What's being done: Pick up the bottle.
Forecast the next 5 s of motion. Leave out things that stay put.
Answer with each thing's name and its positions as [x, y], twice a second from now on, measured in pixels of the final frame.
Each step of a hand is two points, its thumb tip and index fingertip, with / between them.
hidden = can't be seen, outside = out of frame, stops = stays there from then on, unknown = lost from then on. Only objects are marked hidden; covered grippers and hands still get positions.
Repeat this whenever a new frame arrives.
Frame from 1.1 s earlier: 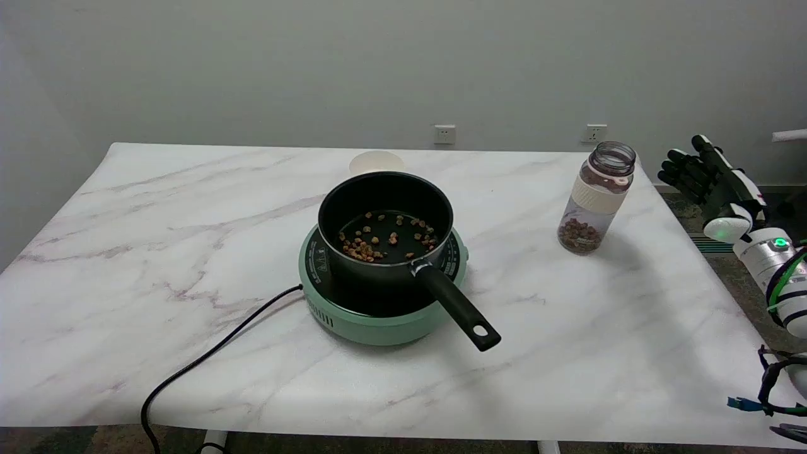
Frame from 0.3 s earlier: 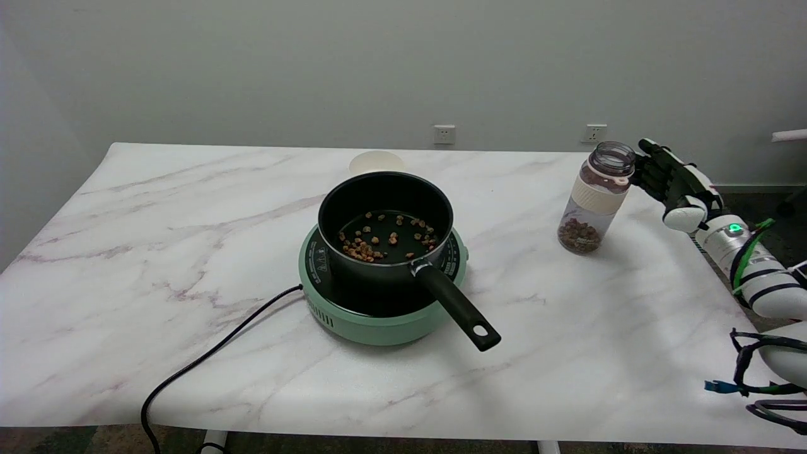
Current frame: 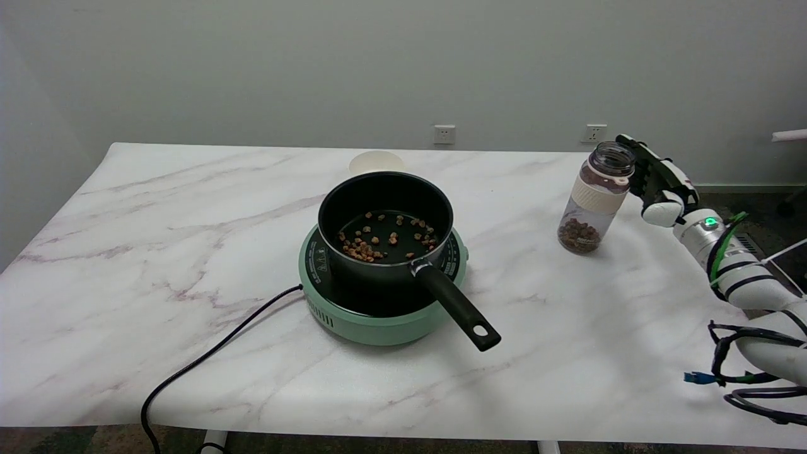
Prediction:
clear bottle with beige band: [595, 199] [594, 199] [589, 198] [593, 198] [596, 199] [596, 199] [597, 199] [598, 200] [602, 200] [605, 197] [608, 182]
five-fingered robot hand: [654, 216]/[620, 139] [633, 218]/[596, 143] [624, 224]/[589, 151] [627, 227]/[593, 156] [622, 232]/[595, 159] [607, 228]/[594, 162] [592, 222]/[590, 164] [585, 217]/[587, 168] [584, 210]/[588, 176] [585, 205]/[591, 174] [588, 190]/[593, 159]

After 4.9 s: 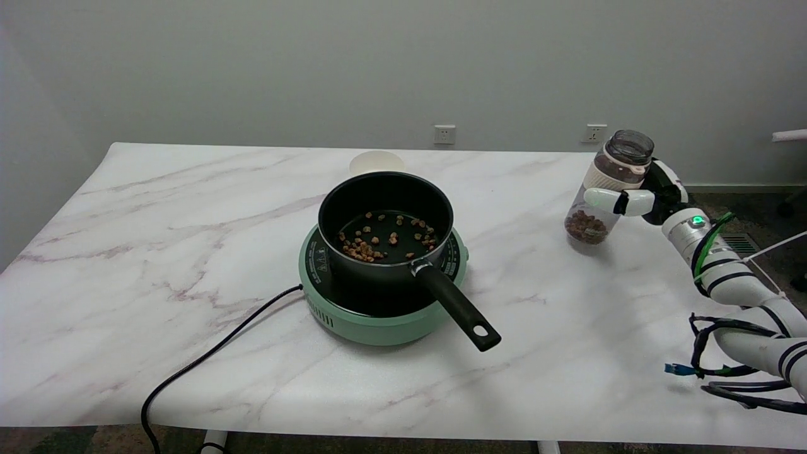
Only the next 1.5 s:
clear bottle with beige band: [608, 188] [601, 158] [576, 132] [554, 121]
five-fingered robot hand: [588, 195]/[594, 165] [580, 170]/[586, 136] [554, 150]/[562, 111] [531, 141]/[541, 100]

